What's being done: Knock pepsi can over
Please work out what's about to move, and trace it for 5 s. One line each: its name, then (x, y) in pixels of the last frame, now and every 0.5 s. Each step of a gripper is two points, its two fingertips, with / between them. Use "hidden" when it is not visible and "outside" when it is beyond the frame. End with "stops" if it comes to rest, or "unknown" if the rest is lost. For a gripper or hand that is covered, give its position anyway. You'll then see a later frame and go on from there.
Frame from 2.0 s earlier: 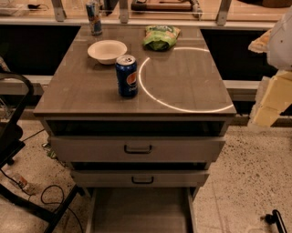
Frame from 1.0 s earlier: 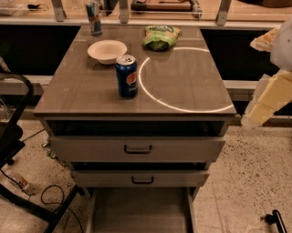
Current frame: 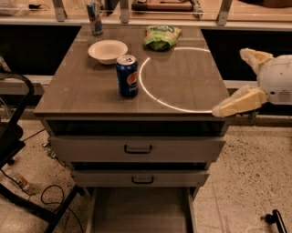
robot gripper: (214, 112)/(241, 52) (208, 107)/(236, 50) (201, 103)/(229, 48) (179, 94)/(210, 47) (162, 88)/(193, 46) (147, 89)/(178, 49) (130, 92)/(160, 53) (121, 92)/(149, 56) (116, 87)/(137, 61) (117, 81)/(128, 66) (115, 81)/(125, 66)

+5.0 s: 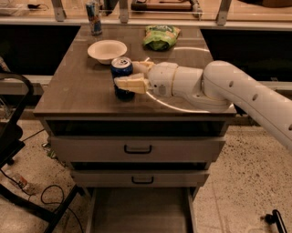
blue pepsi can: (123, 79) (122, 75) (122, 62) (130, 56) (130, 59) (126, 65) (114, 70) (105, 77) (102, 84) (97, 87) (97, 87)
robot gripper: (115, 81)/(125, 66) (113, 79)/(122, 62) (112, 67)/(118, 48) (119, 64)/(124, 45) (120, 68)/(124, 49) (117, 75)/(121, 56) (109, 81)/(113, 62) (101, 88)/(105, 70) (97, 95)/(101, 76) (94, 99)/(98, 80) (94, 99)/(97, 81)

